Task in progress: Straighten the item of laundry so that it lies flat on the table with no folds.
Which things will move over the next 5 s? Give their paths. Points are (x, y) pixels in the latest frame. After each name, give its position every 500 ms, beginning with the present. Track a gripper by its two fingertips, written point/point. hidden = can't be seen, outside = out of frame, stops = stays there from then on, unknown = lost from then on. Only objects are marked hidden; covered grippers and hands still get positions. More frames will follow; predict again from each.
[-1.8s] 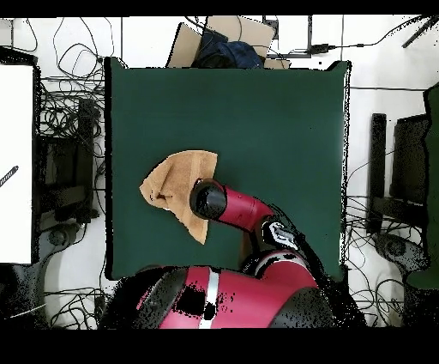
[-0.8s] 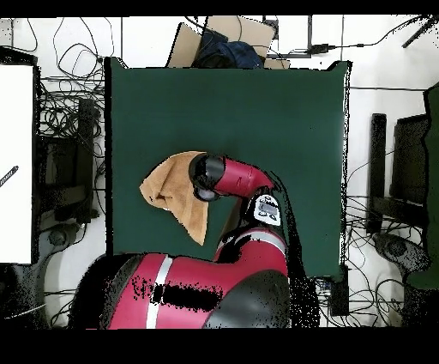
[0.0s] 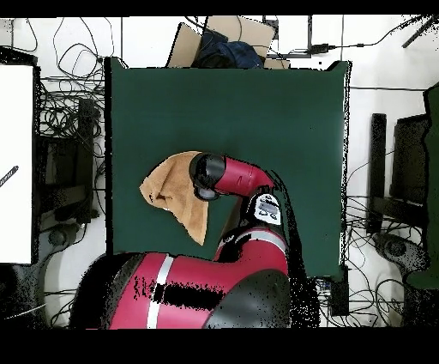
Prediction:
gripper: (206, 187)/(218, 189) (206, 187)/(218, 190) (206, 189)/(218, 191) (207, 188)/(219, 190) (208, 187)/(219, 189) (208, 187)/(219, 189) (208, 180)/(220, 182) (209, 173)/(222, 175) (214, 161)/(226, 163) stops

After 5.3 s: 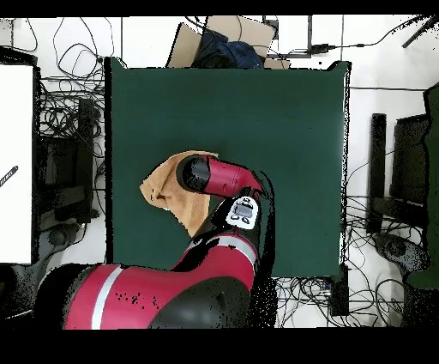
gripper: (219, 166)/(220, 166) (223, 169)/(223, 169) (221, 170)/(221, 170) (218, 171)/(229, 173) (217, 172)/(229, 174) (214, 182)/(225, 184) (214, 181)/(226, 183) (212, 175)/(224, 178) (203, 171)/(215, 173) (206, 170)/(218, 173) (208, 169)/(219, 173)

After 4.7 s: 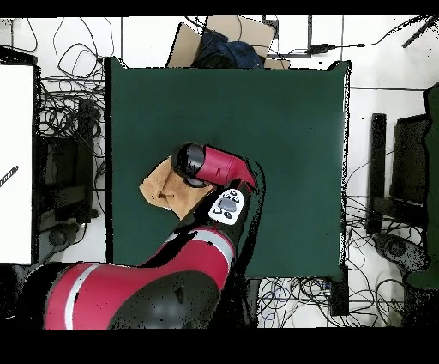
gripper: (207, 169)/(219, 173) (208, 169)/(219, 173) (208, 168)/(219, 172) (208, 168)/(219, 172) (208, 168)/(219, 172) (208, 168)/(219, 172) (208, 168)/(219, 172) (208, 167)/(219, 172) (209, 168)/(210, 168) (209, 168)/(211, 168) (208, 167)/(219, 171)

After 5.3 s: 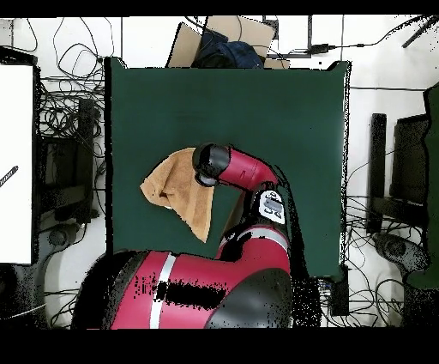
tan towel: (187, 185) (187, 185) (187, 185) (187, 185) (187, 185) (187, 185) (188, 185) (189, 185) (194, 185) (201, 184) (207, 183)
gripper: (208, 167)/(219, 171) (208, 167)/(212, 168) (209, 167)/(210, 167) (209, 167)/(210, 167) (209, 168)/(210, 168) (209, 168)/(210, 168) (210, 168)/(210, 168) (213, 169)/(213, 169) (222, 173)/(223, 173) (233, 173)/(234, 173) (239, 173)/(239, 173)

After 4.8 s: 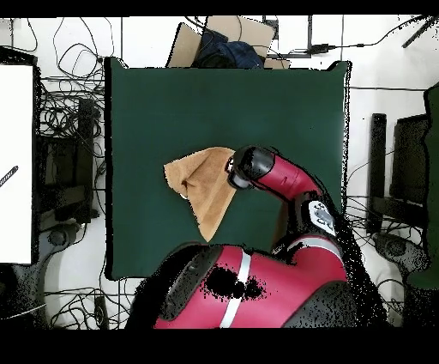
gripper: (238, 173)/(239, 174) (239, 173)/(239, 173) (239, 173)/(239, 173) (238, 175)/(238, 175) (238, 176)/(238, 176) (238, 177)/(239, 177) (243, 179)/(243, 179) (243, 179)/(244, 179) (243, 179)/(244, 179) stops

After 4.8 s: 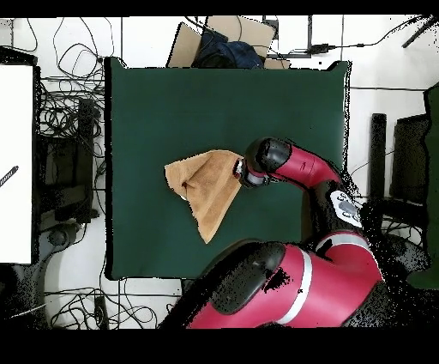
gripper: (237, 177)/(248, 181) (230, 175)/(242, 178) (218, 175)/(231, 178) (206, 180)/(219, 183) (194, 186)/(206, 188) (195, 188)/(207, 192) (194, 190)/(206, 194) (193, 190)/(206, 194) (199, 189)/(211, 193) (197, 182)/(209, 186) (196, 182)/(208, 185)

